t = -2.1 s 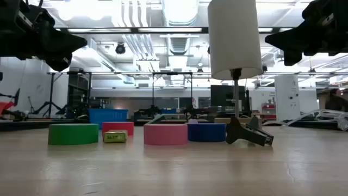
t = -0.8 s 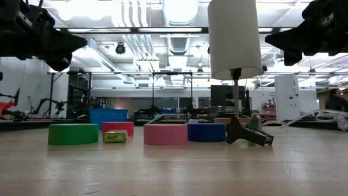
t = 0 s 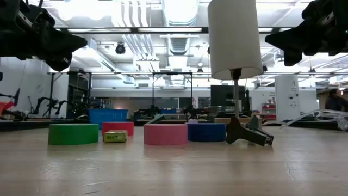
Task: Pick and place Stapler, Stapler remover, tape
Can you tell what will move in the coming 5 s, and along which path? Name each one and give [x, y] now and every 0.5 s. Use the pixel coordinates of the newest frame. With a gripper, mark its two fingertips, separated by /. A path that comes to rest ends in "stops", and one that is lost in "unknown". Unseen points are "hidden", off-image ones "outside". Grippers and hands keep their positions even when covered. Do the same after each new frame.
robot's right gripper: [266, 40]/[266, 40] [272, 32]/[272, 32] [278, 62]/[270, 70] [277, 76]/[265, 84] [281, 93]/[270, 101] [270, 103]/[258, 106] [256, 124]/[242, 122] [253, 136]/[239, 132] [250, 132]/[241, 129] [259, 109]/[249, 111] [326, 54]/[304, 70]

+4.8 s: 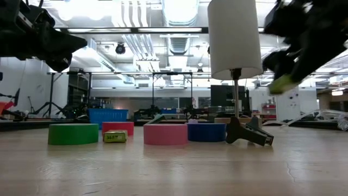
robot's right gripper: [291, 78]/[276, 87] outside outside outside outside outside outside outside [297, 39]/[289, 47] [256, 53]/[256, 53] [271, 43]/[271, 43]

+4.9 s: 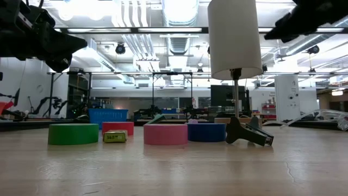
robot's left gripper: [84, 49]/[83, 48] [84, 49]/[83, 48] [84, 49]/[83, 48] [84, 49]/[83, 48] [85, 49]/[84, 47] [89, 34]/[88, 31] [97, 77]/[98, 67] [112, 86]/[116, 78] [117, 101]/[123, 96] [116, 109]/[124, 105] [123, 110]/[130, 106]
robot's right gripper: [267, 39]/[267, 39] [275, 43]/[275, 43] [278, 66]/[278, 66] [278, 70]/[278, 70] stops

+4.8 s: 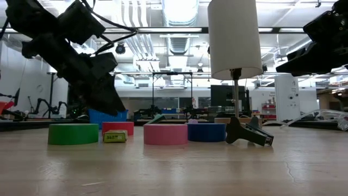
red tape roll: [118, 129] [117, 129] [116, 129] [115, 129] [115, 129] [115, 128] [112, 114] [108, 100] [106, 98] [106, 99] [104, 101]
robot's left gripper: [117, 112]/[124, 108] [126, 115]/[133, 111] [121, 120]/[128, 119] [113, 119]/[119, 120] [111, 124]/[116, 125] [117, 121]/[118, 122] [118, 96]/[120, 96] [105, 83]/[108, 83] [101, 92]/[103, 92] [101, 94]/[103, 94] [99, 96]/[102, 97]

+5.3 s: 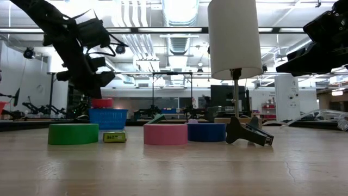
robot's left gripper: [96, 98]/[99, 98] [96, 111]/[98, 111] [97, 112]/[102, 113] [105, 93]/[113, 92] [114, 74]/[119, 69] [111, 67]/[114, 59] [115, 83]/[117, 75] [110, 82]/[109, 72] [101, 80]/[98, 68] [98, 80]/[94, 68] [89, 85]/[83, 71]

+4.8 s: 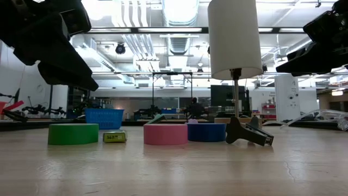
green tape roll: [73, 134] [73, 134] [73, 134] [73, 134] [73, 134] [71, 134] [72, 130] [84, 120] [111, 82] [107, 92] [104, 107]
robot's left gripper: [94, 81]/[89, 67] [82, 97]/[77, 87] [77, 118]/[74, 114] [79, 131]/[78, 129] [81, 134]/[80, 133] [84, 121]/[82, 118] [79, 128]/[78, 126] [93, 115]/[93, 114] [110, 79]/[111, 78] [101, 88]/[104, 88] [99, 101]/[102, 101]

